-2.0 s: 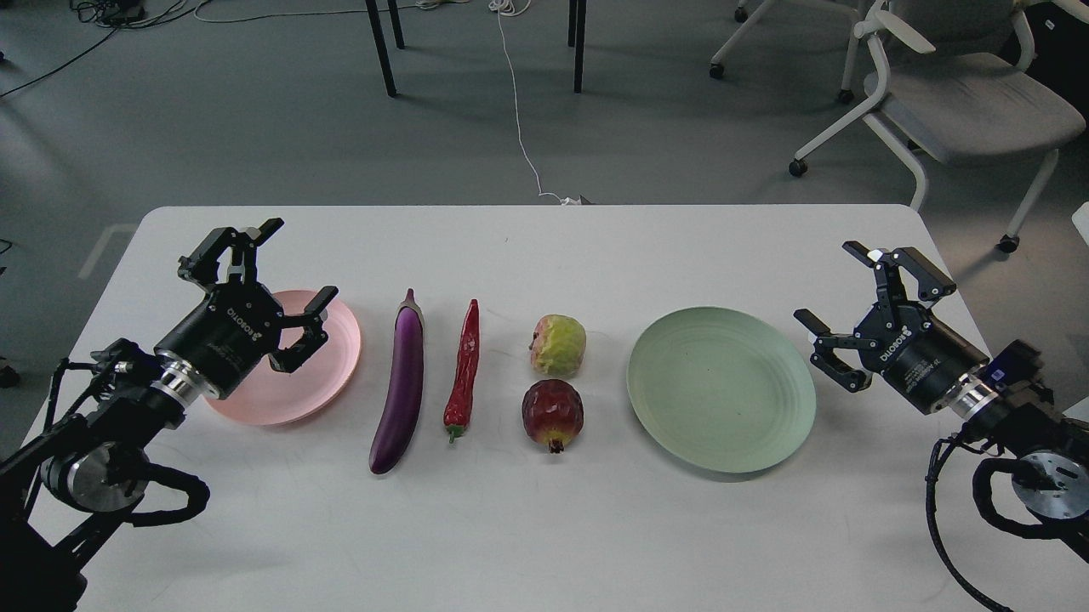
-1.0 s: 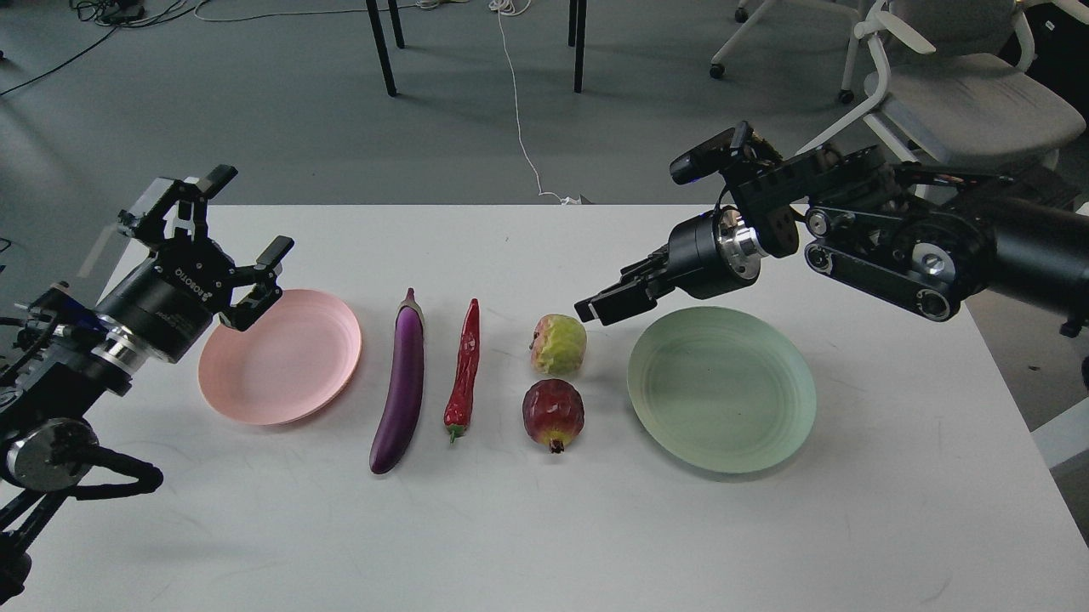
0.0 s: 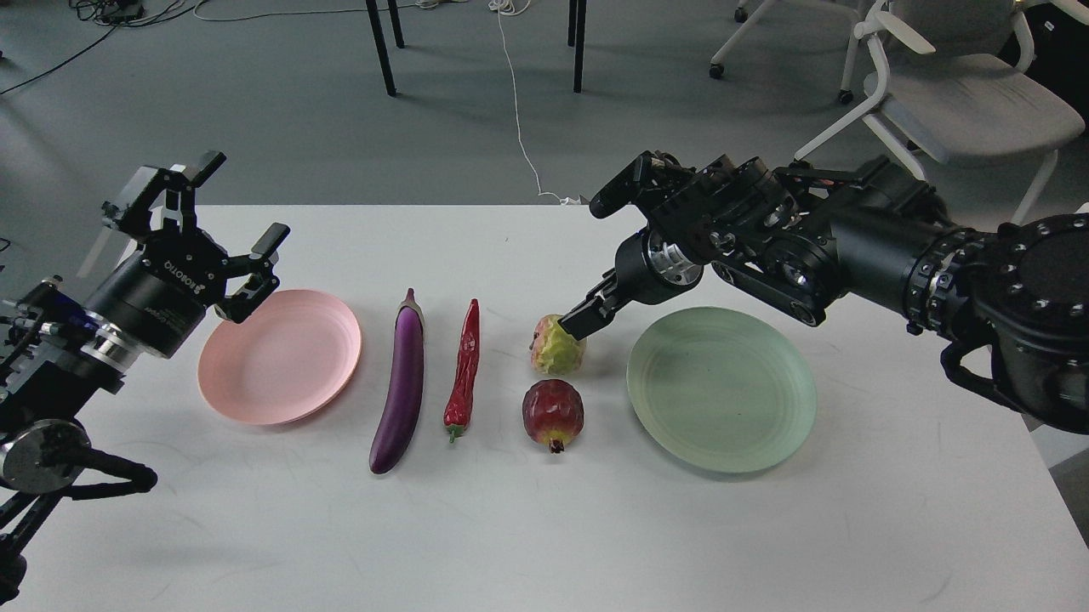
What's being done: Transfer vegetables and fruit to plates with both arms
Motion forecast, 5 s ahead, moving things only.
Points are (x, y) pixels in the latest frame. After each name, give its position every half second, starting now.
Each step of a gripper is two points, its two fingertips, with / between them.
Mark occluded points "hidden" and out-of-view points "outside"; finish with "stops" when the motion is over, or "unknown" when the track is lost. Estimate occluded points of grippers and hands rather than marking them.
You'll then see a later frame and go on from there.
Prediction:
yellow-green fruit: (558, 345) (558, 345) (558, 345) (558, 345) (557, 346) (555, 347) (556, 343) (532, 303) (653, 317) (724, 326) (736, 335)
robot's left gripper: (223, 158)/(287, 225) (217, 158)/(281, 226) (206, 168)/(273, 234) (200, 164)/(270, 231) (200, 169)/(270, 235) (192, 174)/(263, 240) (184, 176)/(257, 241) (184, 176)/(257, 241) (184, 170)/(258, 236) stops
robot's right gripper: (565, 328)/(607, 287) (551, 329)/(595, 292) (539, 337)/(584, 306) (541, 350)/(585, 319) (535, 355)/(579, 324) (538, 365)/(574, 340) (544, 366)/(566, 350) (519, 319)/(541, 299) (645, 332)/(664, 309) (713, 354)/(747, 309) (643, 363)/(675, 313)

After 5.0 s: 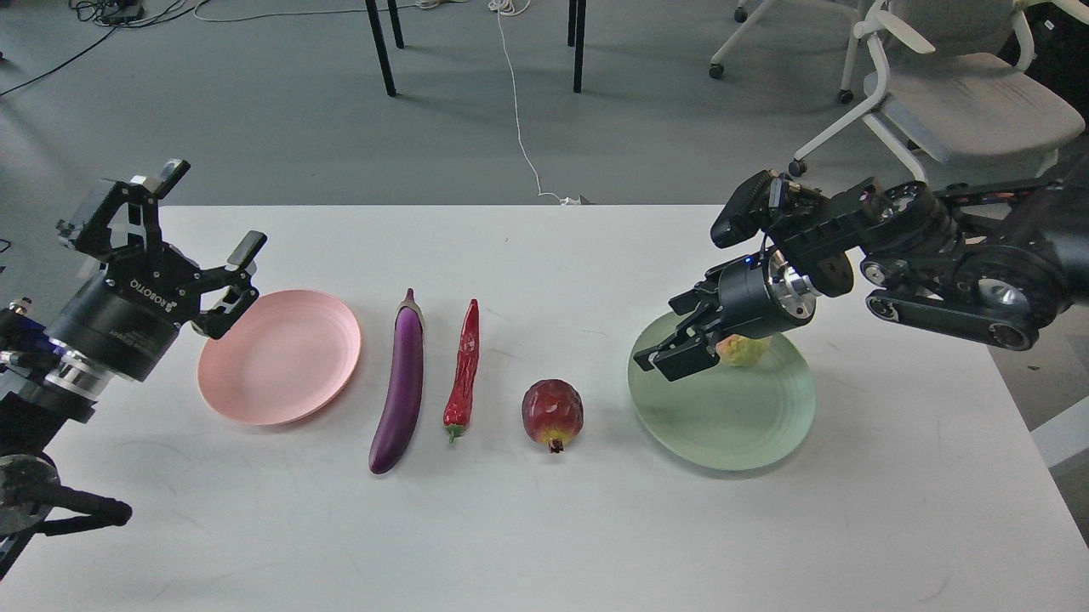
dark red pomegranate: (553, 413) (553, 413) (553, 413) (553, 408) (577, 352) (652, 360) (708, 406) (714, 407) stops
robot's left gripper: (190, 167)/(264, 235) (190, 171)/(264, 238) (181, 170)/(257, 237) (177, 171)/(253, 238) (170, 170)/(248, 236) (175, 167)/(254, 234) (177, 168)/(256, 235) (222, 174)/(278, 242) (421, 281)/(372, 286) (434, 310)/(376, 294) (442, 337)/(386, 319)
robot's right gripper: (639, 366)/(670, 317) (547, 424)/(574, 369) (514, 427)/(539, 373) (535, 417)/(550, 384) (541, 375)/(553, 350) (684, 371)/(699, 344) (686, 391)/(717, 342) (630, 174)/(643, 225) (810, 138)/(765, 209) (833, 142)/(786, 212) (844, 149)/(794, 218)

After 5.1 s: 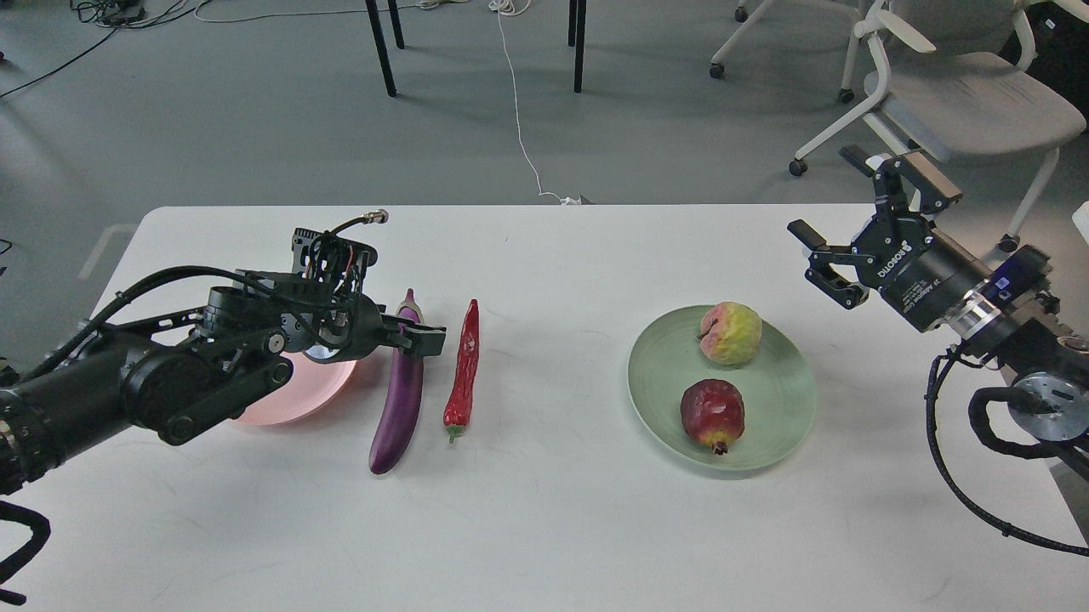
purple eggplant: (402, 384) (402, 384) (398, 380) (372, 373) (319, 366) (266, 359) (273, 360) (265, 360) stops
robot's left gripper: (441, 340)/(385, 322) (446, 344)/(394, 328) (431, 345)/(419, 341) (426, 324)/(416, 322) (295, 301)/(280, 302) (286, 302)/(227, 303) (381, 249)/(323, 242) (501, 355)/(446, 335) (488, 383)/(433, 362) (482, 395)/(437, 375) (463, 394)/(452, 389)

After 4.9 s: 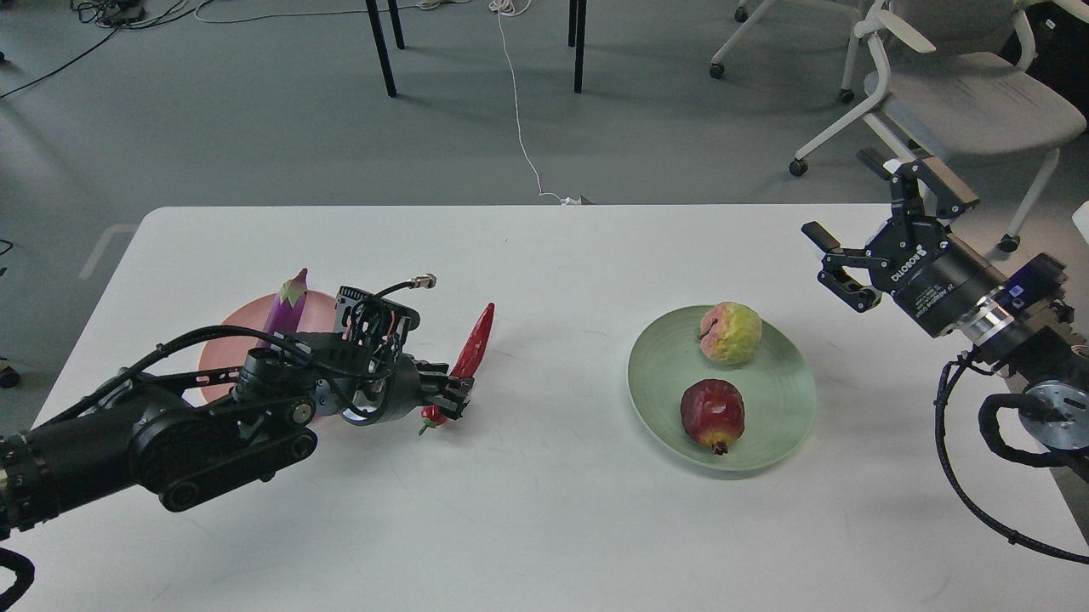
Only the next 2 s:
red chili pepper: (463, 369) (415, 330) (352, 333) (310, 351) (301, 355)
robot's left gripper: (464, 393)/(450, 387) (421, 351)/(411, 347) (323, 351)/(302, 345) (336, 336)/(273, 327) (390, 145)/(385, 209)

